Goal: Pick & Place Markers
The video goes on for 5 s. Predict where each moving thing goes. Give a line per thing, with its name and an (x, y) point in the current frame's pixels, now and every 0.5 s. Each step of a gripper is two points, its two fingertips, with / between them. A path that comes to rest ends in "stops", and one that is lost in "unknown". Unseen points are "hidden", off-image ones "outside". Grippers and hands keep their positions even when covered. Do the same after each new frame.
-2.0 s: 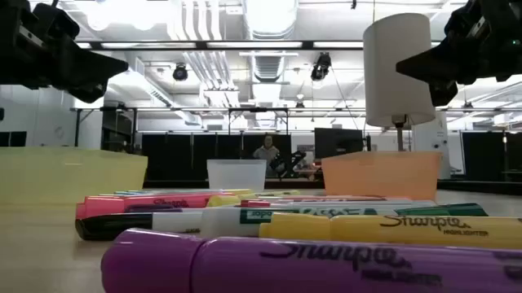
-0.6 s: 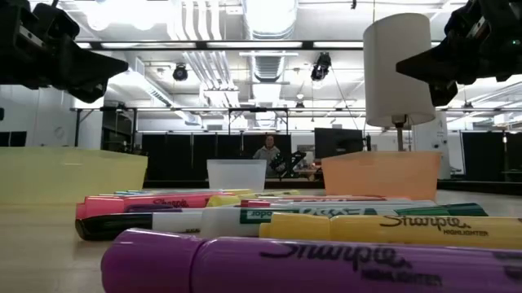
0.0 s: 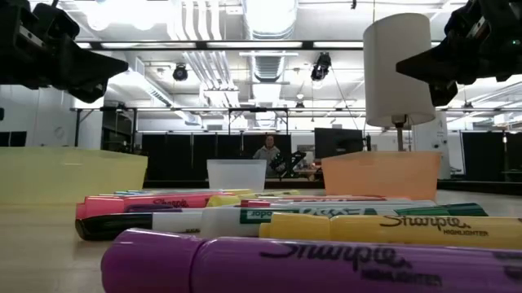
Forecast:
robot's right gripper: (395, 69)/(395, 69) (395, 69)/(395, 69) (395, 68)/(395, 68) (397, 47)/(397, 47) (404, 33)/(404, 33) (378, 58)/(369, 71) (328, 126)/(321, 127) (340, 182)/(333, 178) (335, 180)/(329, 178) (334, 191)/(330, 189) (345, 210)/(342, 208)

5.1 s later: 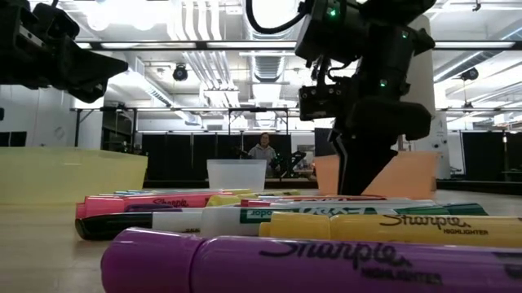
red-capped marker: (347, 197) (332, 179) (329, 142) hidden hidden hidden hidden hidden hidden hidden hidden
robot's right gripper: (345, 210)/(343, 209) (325, 183)/(324, 183) (325, 134)/(325, 133) (348, 155)/(349, 155) (352, 176)/(352, 175) (352, 177)/(353, 175) (353, 170)/(355, 167) (331, 143)/(330, 142) (310, 110)/(303, 111) (339, 141)/(325, 142) (388, 181)/(373, 179)

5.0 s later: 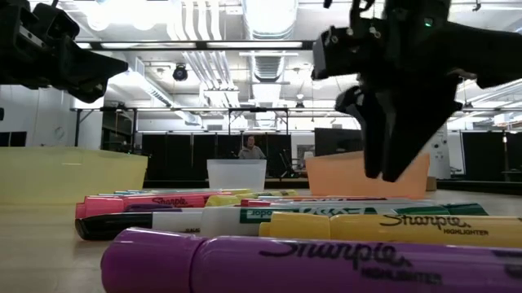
dark-blue-capped marker: hidden hidden hidden (331, 186) (321, 196) (323, 200) (323, 200) (323, 200) (329, 200) (343, 200) (346, 200)
robot's right gripper: (391, 184)/(376, 181) (410, 219)/(396, 213) (390, 208)/(387, 207) (344, 153)/(343, 153) (322, 135)/(321, 136) (300, 144)/(296, 150) (307, 176)/(303, 179) (311, 195)/(309, 195) (325, 208)/(322, 207) (332, 212)/(328, 210) (340, 197)/(335, 195)

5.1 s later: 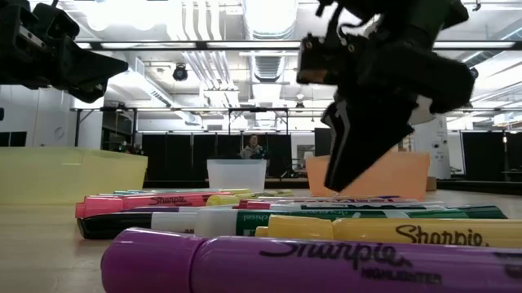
light-blue-capped marker: hidden hidden hidden (350, 175) (347, 147) (358, 146) (363, 146) hidden hidden hidden hidden
robot's right gripper: (332, 188)/(328, 187) (369, 205)/(363, 201) (372, 214)/(369, 212) (340, 174)/(339, 174) (344, 144)/(343, 143) (355, 140)/(356, 139) (364, 160)/(365, 159) (362, 163)/(366, 158) (348, 143)/(349, 141) (317, 123)/(312, 124) (336, 184)/(328, 182)

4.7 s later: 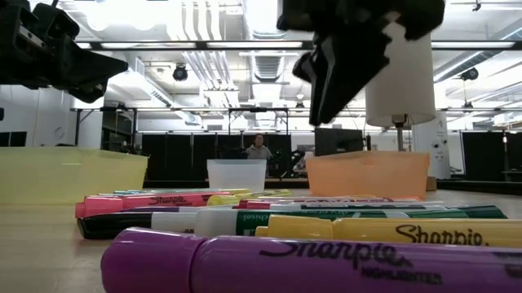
yellow-capped marker: (336, 198) (336, 198) (336, 198) (336, 198) (337, 195) (340, 174) (345, 142) hidden hidden hidden hidden
robot's right gripper: (322, 128)/(315, 131) (347, 200)/(339, 197) (337, 204)/(331, 202) (340, 214)/(331, 210) (336, 211)/(335, 210) (305, 137)/(304, 137) (327, 117)/(327, 117) (353, 157)/(354, 156) (348, 167)/(349, 167) (349, 168)/(351, 166) (330, 128)/(330, 129)

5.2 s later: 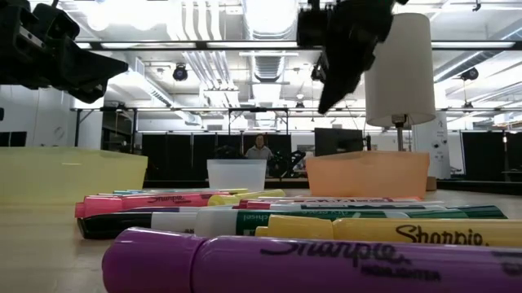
dark-blue-capped marker: (343, 201) (343, 201) (343, 201) (347, 202) (348, 178) (348, 148) (348, 118) hidden hidden hidden hidden
robot's right gripper: (319, 108)/(318, 111) (332, 130)/(327, 134) (345, 188)/(337, 188) (355, 221)/(348, 218) (333, 191)/(332, 190) (327, 134)/(326, 132) (344, 124)/(344, 123) (356, 152)/(356, 151) (351, 165)/(352, 164) (352, 162)/(354, 160) (343, 139)/(344, 139)

